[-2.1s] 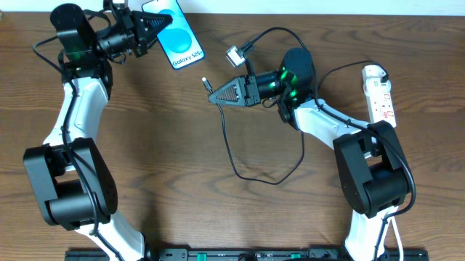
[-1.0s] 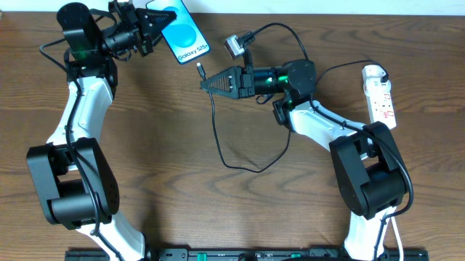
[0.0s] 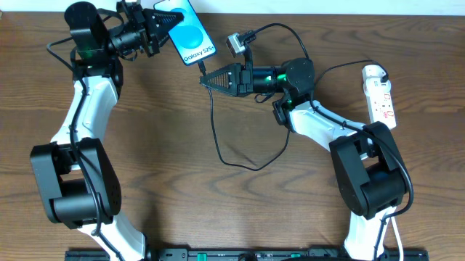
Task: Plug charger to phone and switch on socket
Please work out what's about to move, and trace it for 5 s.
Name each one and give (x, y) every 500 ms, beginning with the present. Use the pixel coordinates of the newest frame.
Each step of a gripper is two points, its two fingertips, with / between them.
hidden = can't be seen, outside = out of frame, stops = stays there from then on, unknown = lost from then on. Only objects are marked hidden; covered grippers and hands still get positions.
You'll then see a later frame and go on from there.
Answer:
Galaxy phone with blue screen: (185, 28) (170, 28) (169, 29) (169, 30) (169, 30) (169, 30) (169, 31) stops
black charging cable: (288, 133) (298, 138) (307, 140) (309, 140) (308, 137) (308, 138) (309, 140) (309, 140) (307, 133) (303, 126) (298, 125)
robot's left gripper: (182, 17)/(182, 16) (163, 14)/(163, 13) (165, 16)/(165, 16) stops
robot's right gripper: (201, 82)/(201, 82) (208, 106)/(208, 106) (221, 120)/(221, 120) (224, 121)/(230, 124) (237, 123)/(246, 126) (228, 120)/(237, 122) (230, 123)/(235, 124) (231, 124)/(231, 124) (220, 98)/(220, 98) (212, 95)/(212, 95) (202, 92)/(202, 92)

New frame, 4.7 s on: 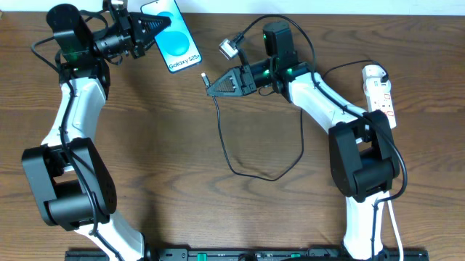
black charging cable: (302, 125) (296, 124) (295, 124) stops
robot's right gripper: (208, 93)/(208, 93) (197, 94)/(197, 94) (195, 93)/(195, 93) (195, 92)/(195, 92) (196, 87)/(196, 87) (198, 86)/(198, 86) stops

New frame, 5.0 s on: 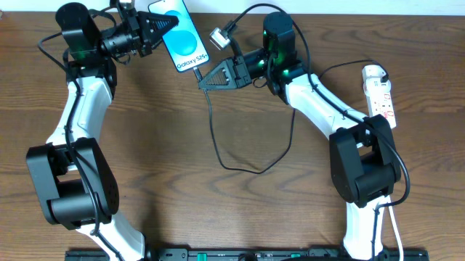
Galaxy phone with blue screen: (179, 33) (181, 34) (184, 36) (183, 45) (185, 62) (195, 90) (204, 117) (204, 123) stops
black charging cable: (293, 122) (293, 122) (293, 122) (292, 127) (295, 134) (302, 144) (309, 153) stops
robot's left gripper: (178, 21)/(178, 20) (179, 22)/(179, 21) (182, 22)/(182, 21) (180, 28)/(180, 28) (187, 60)/(187, 59) (204, 103)/(204, 102) (204, 114)/(205, 114) (200, 117)/(207, 111) (194, 118)/(204, 111) (177, 116)/(189, 109) (148, 96)/(169, 89)
robot's right gripper: (200, 86)/(200, 86) (202, 84)/(202, 84) (202, 85)/(202, 85) (207, 77)/(205, 78) (241, 53)/(242, 58) (239, 72)/(252, 78) (235, 85)/(255, 86) (237, 87)/(255, 88) stops

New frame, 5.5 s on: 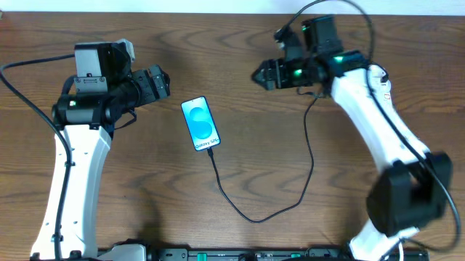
robot's right gripper: (254, 77)/(274, 75) (326, 75)/(333, 76) (327, 75)/(333, 76) (338, 75)/(340, 76) (349, 73)/(350, 74) (355, 76)/(356, 77) (378, 77)/(378, 77) (395, 83)/(395, 83) (394, 91)/(394, 91) (405, 88)/(405, 88) (395, 91)/(395, 91)

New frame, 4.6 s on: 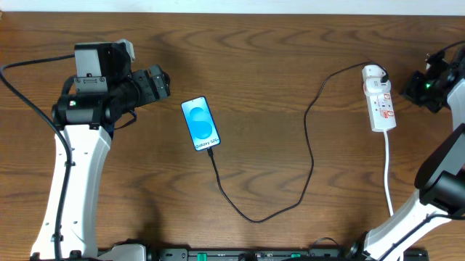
robot's right gripper: (403, 90)/(403, 90) (395, 94)/(395, 94) (396, 91)/(396, 91) (392, 95)/(392, 95) (390, 94)/(390, 94) (389, 93)/(389, 93) (388, 94)/(388, 94) (388, 94)/(388, 94) (387, 96)/(387, 96) (387, 95)/(387, 95) (394, 90)/(394, 90)

